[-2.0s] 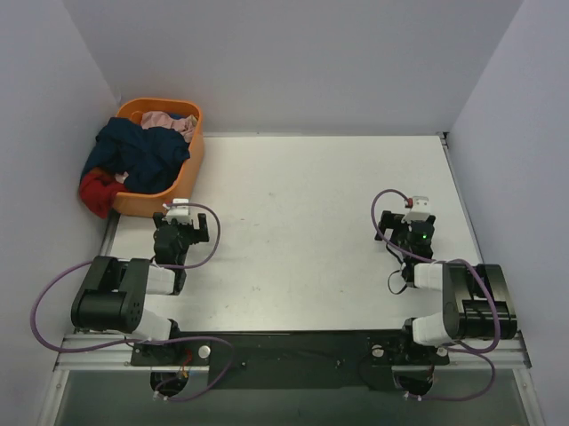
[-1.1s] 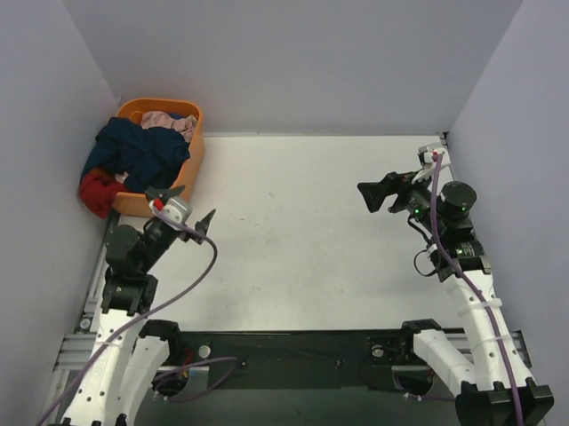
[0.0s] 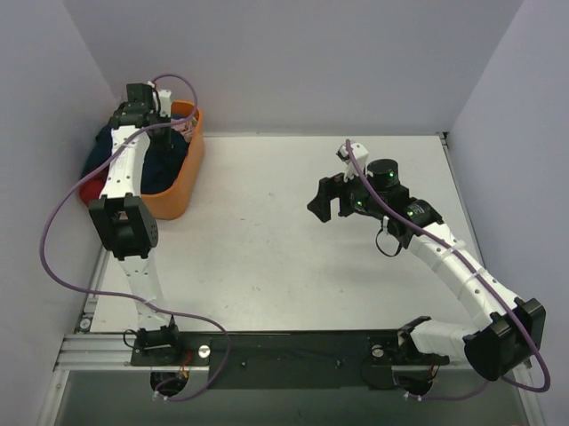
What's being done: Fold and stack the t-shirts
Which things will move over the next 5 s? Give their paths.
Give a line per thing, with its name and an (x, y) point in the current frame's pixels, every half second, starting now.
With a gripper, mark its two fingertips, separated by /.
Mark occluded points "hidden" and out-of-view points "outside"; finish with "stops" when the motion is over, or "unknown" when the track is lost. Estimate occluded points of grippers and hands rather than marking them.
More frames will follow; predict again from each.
navy blue t-shirt: (140, 154) (124, 129) (132, 108) (279, 244) (295, 240) (300, 235) (303, 230) (305, 204) (236, 130) (250, 205) (309, 239)
robot's left gripper: (166, 148)/(168, 148) (139, 92)/(139, 92) (23, 3)/(23, 3) (289, 152)/(289, 152) (276, 155)/(294, 165) (239, 214)/(250, 234) (253, 233)/(255, 239) (234, 148)/(234, 148) (76, 7)/(76, 7) (236, 48)/(236, 48) (275, 162)/(284, 185)
robot's right gripper: (308, 206)/(333, 192) (303, 202)/(329, 186) (295, 196)/(320, 175) (337, 199)/(367, 186) (358, 215)/(386, 219) (355, 199)/(380, 204) (360, 208)/(365, 209) (384, 167)/(386, 167) (348, 178)/(350, 176) (324, 222)/(327, 221) (373, 246)/(375, 247)

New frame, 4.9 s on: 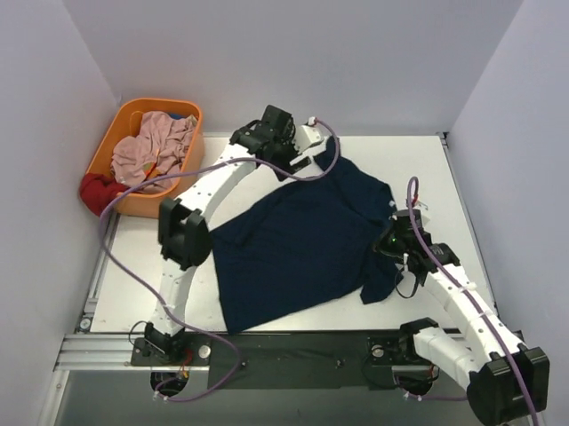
navy blue t-shirt: (305, 240) (322, 238) (323, 237) (327, 233) (323, 230) (320, 227) (325, 220) (324, 183) (311, 120) (304, 139) (300, 185)
robot's left gripper: (279, 151)/(291, 173) (248, 287)/(244, 310) (263, 304)/(257, 324) (240, 269)/(240, 269) (219, 255)/(219, 255) (221, 257)/(221, 257) (212, 241)/(212, 241) (213, 104)/(213, 104) (211, 49)/(211, 49) (218, 168)/(218, 168) (215, 231)/(215, 231)
robot's right gripper: (372, 244)/(374, 245) (376, 238)/(378, 240) (377, 234)/(379, 235) (344, 240)/(362, 243) (343, 252)/(374, 255) (358, 267)/(373, 272) (386, 252)/(389, 253) (430, 148)/(432, 149) (423, 79)/(425, 80) (358, 228)/(364, 231) (364, 238)/(377, 244)

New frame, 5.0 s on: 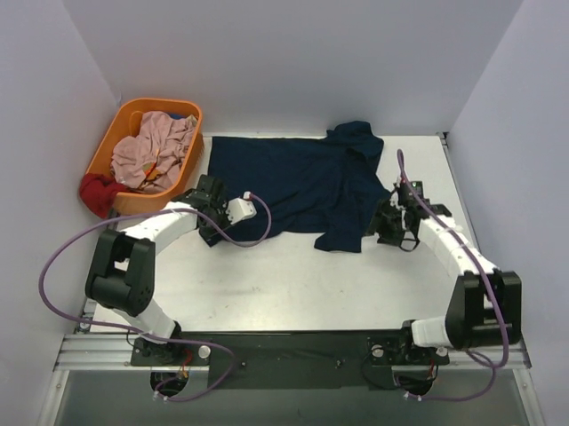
navy blue t-shirt: (300, 185) (300, 185) (300, 185) (300, 185) (300, 185) (300, 185) (300, 185) (311, 203) (307, 198) (323, 114) (306, 192)
robot's left gripper: (215, 230)/(215, 230) (214, 227)/(214, 227) (214, 220)/(214, 220) (212, 218)/(212, 218) (212, 217)/(212, 217) (210, 217)/(210, 217) (210, 214)/(210, 214) (200, 208)/(200, 208) (197, 192)/(197, 192) (190, 66)/(190, 66) (202, 188)/(202, 188)
robot's right gripper: (364, 235)/(377, 241) (350, 238)/(364, 240) (359, 241)/(363, 242) (372, 257)/(375, 258) (356, 192)/(372, 196) (342, 197)/(354, 201) (347, 197)/(349, 197) (393, 225)/(395, 226) (392, 222)/(394, 224) (417, 96)/(419, 97) (344, 212)/(346, 213)

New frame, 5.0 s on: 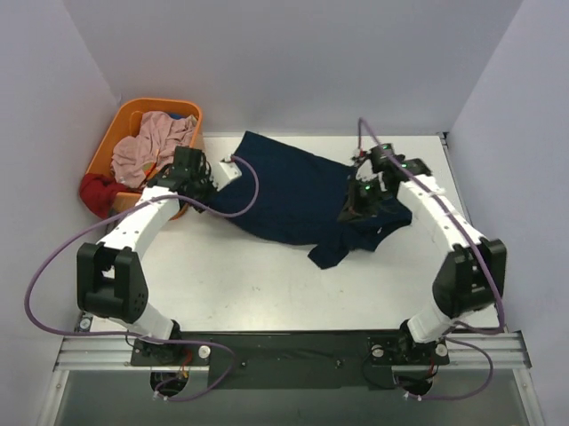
navy blue t-shirt: (305, 197) (305, 202) (305, 202) (308, 199) (309, 198) (307, 199) (299, 203) (299, 203) (306, 206) (313, 211) (314, 185)
robot's left gripper: (202, 196)/(202, 196) (202, 215)/(202, 215) (203, 215)/(203, 215) (198, 187)/(198, 187) (198, 175)/(198, 175) (187, 164)/(187, 164) (191, 182)/(191, 182) (192, 184)/(192, 184) (190, 183)/(190, 183) (174, 165)/(174, 165) (187, 74)/(187, 74)
robot's right gripper: (338, 220)/(342, 221) (351, 224)/(367, 229) (354, 248)/(370, 253) (362, 253)/(364, 254) (383, 205)/(385, 206) (387, 220)/(398, 224) (347, 247)/(367, 255) (339, 255)/(352, 257) (375, 225)/(378, 226) (413, 200)/(416, 201) (427, 97)/(429, 99)

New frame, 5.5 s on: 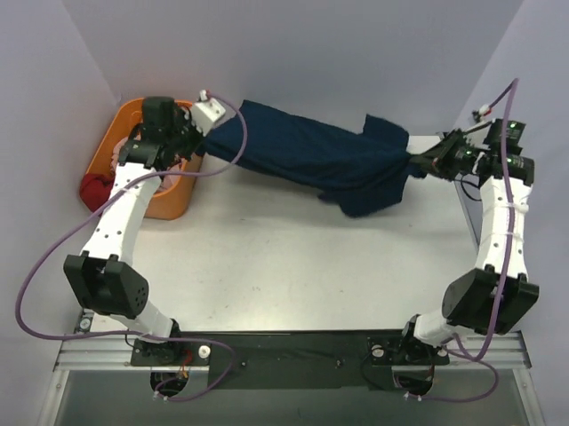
navy blue t-shirt: (316, 158) (313, 180) (310, 185) (307, 190) (311, 192) (318, 222) (308, 128) (330, 124) (311, 208) (308, 223) (307, 225)
robot's left gripper: (196, 139)/(196, 139) (212, 197)/(212, 197) (219, 205)/(219, 205) (219, 207)/(219, 207) (216, 206)/(216, 206) (196, 210)/(196, 210) (197, 63)/(197, 63) (198, 88)/(198, 88) (208, 234)/(208, 234) (204, 264)/(204, 264) (196, 253)/(198, 260)
robot's right gripper: (411, 159)/(413, 161) (387, 177)/(396, 184) (396, 198)/(422, 209) (362, 233)/(385, 242) (378, 236)/(380, 237) (403, 229)/(405, 230) (427, 64)/(428, 67) (447, 87)/(448, 89) (381, 260)/(383, 262) (388, 269)/(390, 271) (385, 251)/(405, 264)

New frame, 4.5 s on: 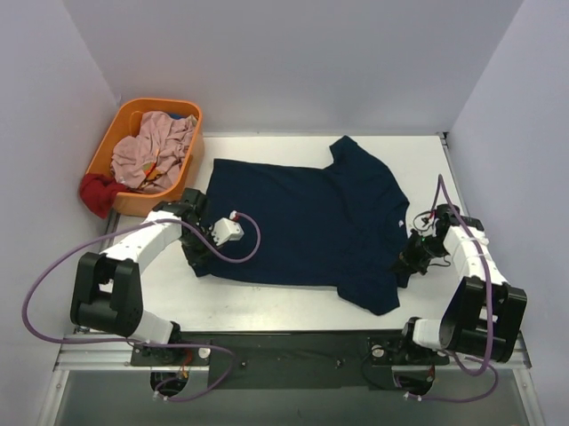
navy blue t-shirt: (309, 223) (307, 225) (307, 225) (307, 225) (308, 223) (307, 216) (307, 208) stops
robot's left gripper: (204, 264)/(204, 264) (197, 253)/(199, 261) (184, 276)/(186, 283) (191, 275)/(193, 282) (192, 269)/(192, 269) (199, 229)/(199, 229) (200, 216)/(200, 216) (197, 216)/(197, 216) (192, 188)/(198, 194) (207, 220)/(211, 233) (210, 224)/(210, 224)
robot's right gripper: (388, 270)/(390, 271) (383, 251)/(404, 263) (387, 286)/(408, 301) (387, 296)/(395, 304) (393, 286)/(395, 288) (402, 225)/(404, 227) (387, 209)/(389, 211) (381, 198)/(388, 201) (412, 197)/(427, 205) (392, 246)/(409, 257) (399, 255)/(403, 258)

